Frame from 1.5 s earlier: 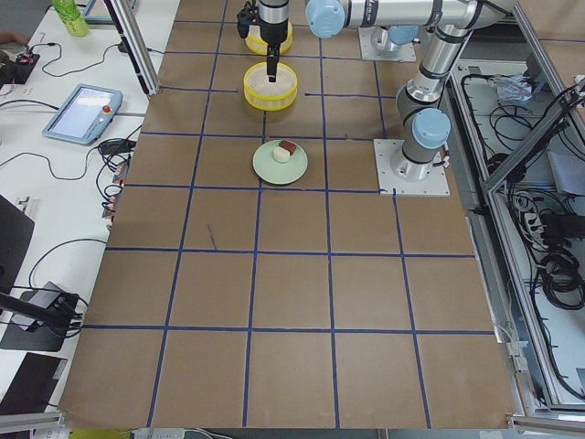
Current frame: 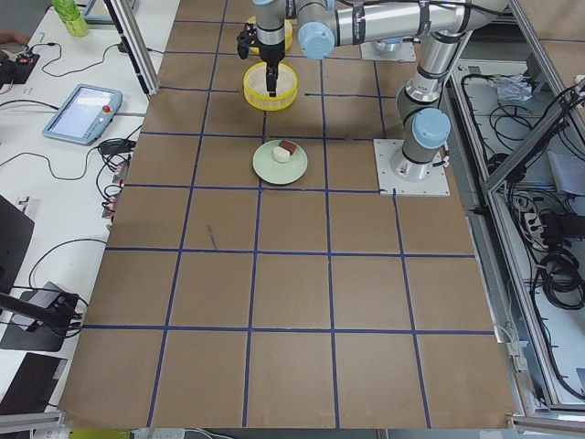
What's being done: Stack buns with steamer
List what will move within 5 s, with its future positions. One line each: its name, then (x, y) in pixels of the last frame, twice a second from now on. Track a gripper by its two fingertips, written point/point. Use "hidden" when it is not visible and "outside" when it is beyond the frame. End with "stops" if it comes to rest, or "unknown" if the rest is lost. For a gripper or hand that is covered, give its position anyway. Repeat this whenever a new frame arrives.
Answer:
white bun: (282, 155) (282, 155) (282, 155) (282, 155) (282, 155) (279, 154) (272, 144) (271, 112) (270, 80) stops
yellow steamer tray: (270, 34) (270, 34) (270, 34) (270, 30) (273, 13) (275, 1) (275, 3) (272, 10) (270, 17) (270, 20) (268, 22)
right gripper: (272, 97)/(272, 91) (274, 118)/(274, 112) (276, 139)/(275, 133) (277, 156)/(276, 149) (279, 156)/(278, 150) (277, 155)/(277, 150) (271, 145)/(271, 140) (270, 113)/(270, 108) (270, 80)/(270, 76) (271, 76)/(271, 72) (267, 85)/(268, 80)
left gripper: outside outside outside (269, 20)/(269, 16) outside outside outside outside (268, 5)/(268, 1) (268, 7)/(268, 3) (266, 9)/(266, 6)

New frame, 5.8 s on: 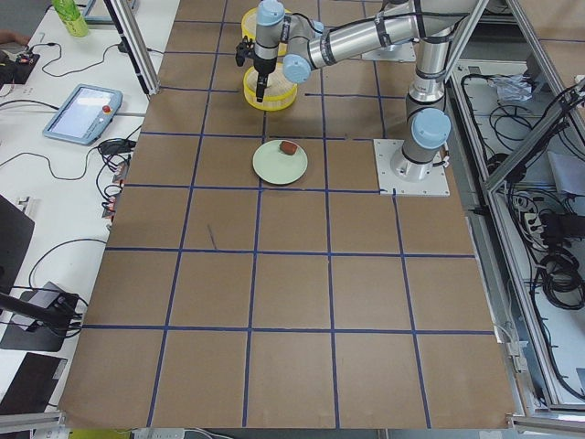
brown bun: (288, 147) (288, 147) (288, 147) (283, 140) (273, 126) (264, 112) (260, 94) (262, 72) (266, 57) (274, 59) (280, 60)
yellow steamer tray: (265, 27) (265, 44) (266, 61) (267, 70) stops
right gripper: (259, 102)/(261, 95) (271, 121)/(272, 115) (284, 141)/(283, 135) (286, 143)/(285, 137) (277, 129)/(277, 123) (269, 114)/(269, 109) (266, 97)/(266, 91) (268, 75)/(268, 70) (268, 61)/(268, 55) (263, 67)/(264, 61) (260, 70)/(261, 64)
left gripper: (263, 13)/(263, 9) (264, 30)/(264, 26) (265, 47)/(265, 43) outside outside outside outside outside outside outside outside

